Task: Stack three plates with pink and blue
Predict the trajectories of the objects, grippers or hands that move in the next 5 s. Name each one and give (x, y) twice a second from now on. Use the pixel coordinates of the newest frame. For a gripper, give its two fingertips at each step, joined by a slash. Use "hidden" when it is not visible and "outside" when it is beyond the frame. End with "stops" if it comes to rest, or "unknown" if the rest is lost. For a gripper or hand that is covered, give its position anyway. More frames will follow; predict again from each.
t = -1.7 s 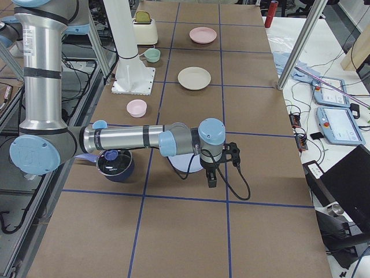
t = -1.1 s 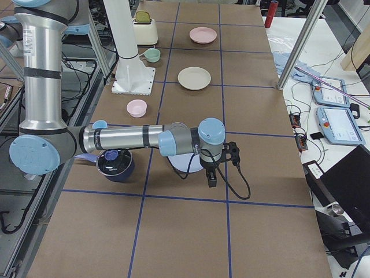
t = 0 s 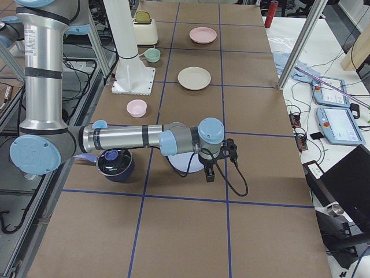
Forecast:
robot's left gripper: outside outside/(210, 1) (209, 10)/(207, 14) (208, 17)/(206, 21) (207, 22)/(205, 25) (205, 26)/(203, 29) (205, 28)/(203, 31) (205, 30)/(204, 31) (205, 31)/(205, 31) (209, 32)/(209, 33) (210, 32)/(210, 32)

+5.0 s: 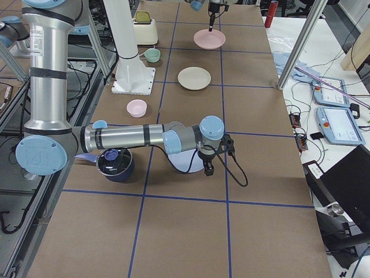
pink plate: (209, 39) (203, 52) (197, 65) (195, 74) stops
light blue plate: (187, 157) (187, 157) (187, 157) (187, 157) (188, 157) (190, 154) (192, 151) (195, 146) (203, 112) (206, 88) (200, 78)
robot's left gripper: (210, 32)/(210, 32) (201, 49)/(201, 49) (197, 59)/(197, 59) (196, 62)/(195, 63) (199, 56)/(199, 59) (205, 48)/(206, 51) (206, 47)/(206, 49) (205, 46)/(205, 48) (204, 44)/(204, 46) (208, 37)/(208, 39) (211, 34)/(210, 36)
robot's right gripper: (202, 154)/(207, 172) (202, 154)/(207, 172) (201, 155)/(206, 173) (201, 155)/(206, 173) (202, 153)/(205, 170) (196, 157)/(198, 173) (196, 165)/(198, 175) (198, 164)/(198, 165) (206, 132)/(206, 133) (204, 94)/(203, 95) (192, 83)/(192, 83)

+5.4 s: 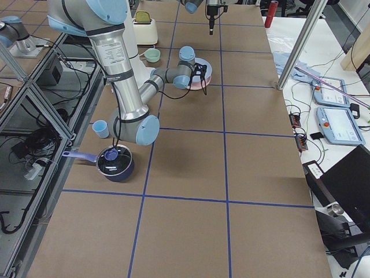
robot's left gripper: (211, 34)/(210, 36) (211, 34)/(210, 36) (212, 29)/(210, 32) (215, 15)/(212, 18) (219, 2)/(215, 7) (221, 0)/(217, 4) outside/(214, 3) outside/(214, 3) outside/(214, 2) stops
robot's right gripper: (191, 82)/(190, 83) (192, 81)/(191, 88) (203, 96)/(201, 109) (210, 134)/(210, 149) (215, 158)/(217, 176) (220, 159)/(222, 177) (222, 160)/(224, 178) (222, 158)/(225, 176) (222, 155)/(225, 174) (219, 154)/(221, 173) (216, 161)/(219, 180)

